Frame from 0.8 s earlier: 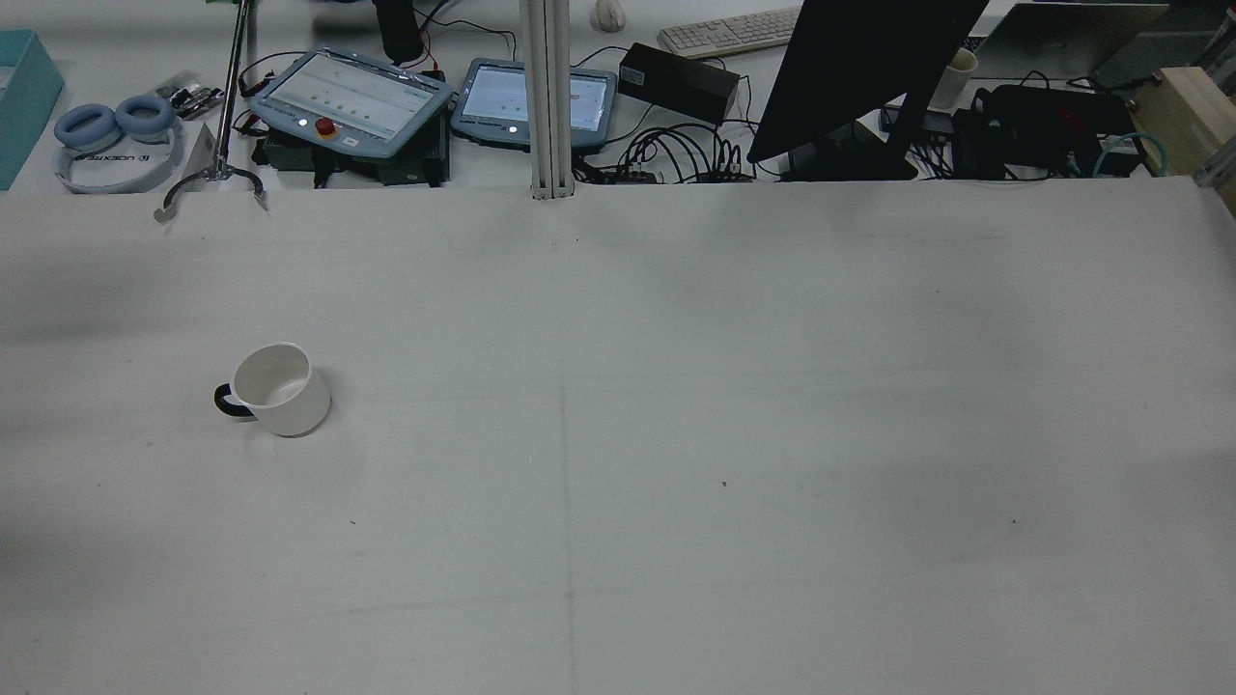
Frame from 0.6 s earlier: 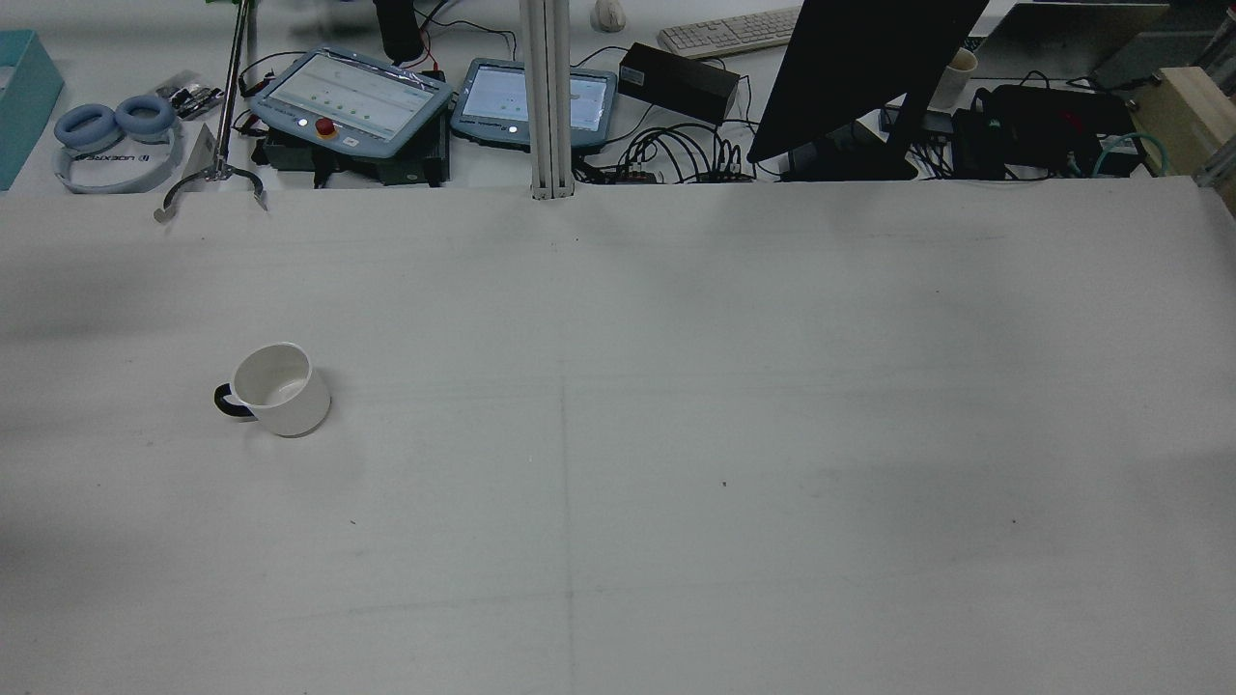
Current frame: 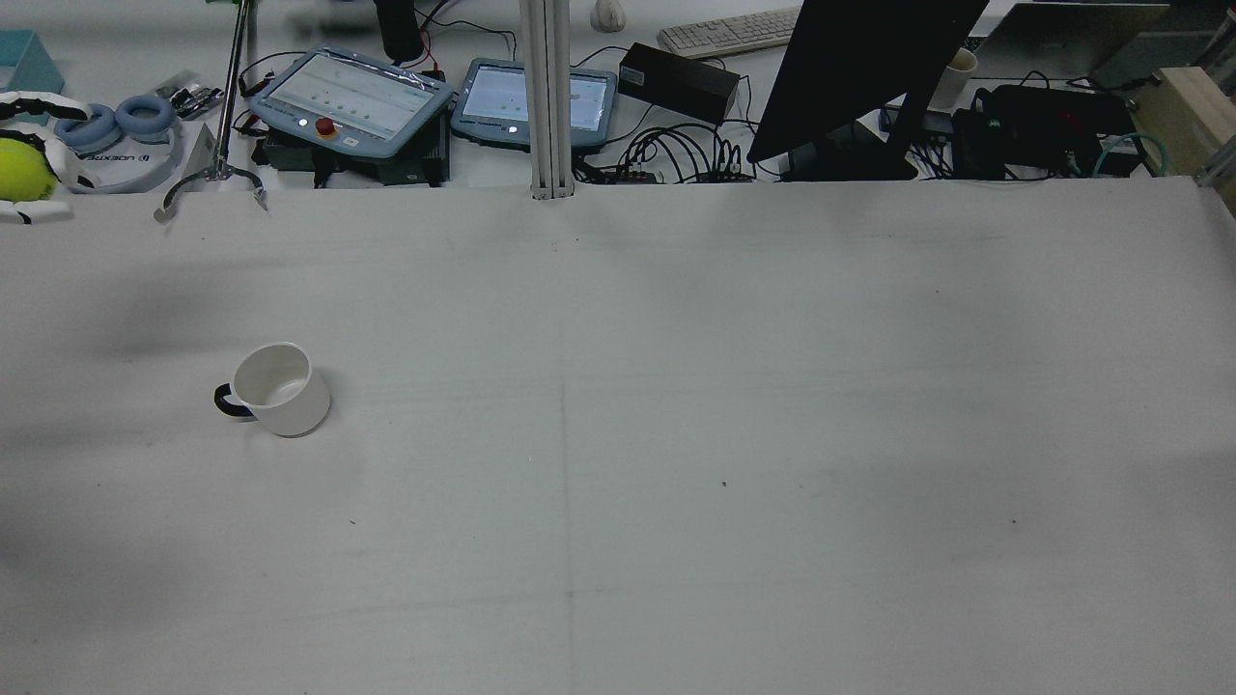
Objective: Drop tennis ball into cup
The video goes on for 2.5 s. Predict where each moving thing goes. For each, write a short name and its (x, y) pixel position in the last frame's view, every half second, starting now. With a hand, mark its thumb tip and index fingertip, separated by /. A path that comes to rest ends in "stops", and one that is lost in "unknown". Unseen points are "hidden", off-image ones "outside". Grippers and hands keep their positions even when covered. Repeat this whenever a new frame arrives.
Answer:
yellow tennis ball: (17, 170) (205, 267) (231, 299) (255, 328) (280, 385) (279, 389)
black and white robot hand: (71, 210)/(91, 185) (249, 302)/(269, 277) (270, 318)/(279, 312) (294, 338)/(299, 332) (277, 321)/(312, 308) (114, 176)/(159, 171)

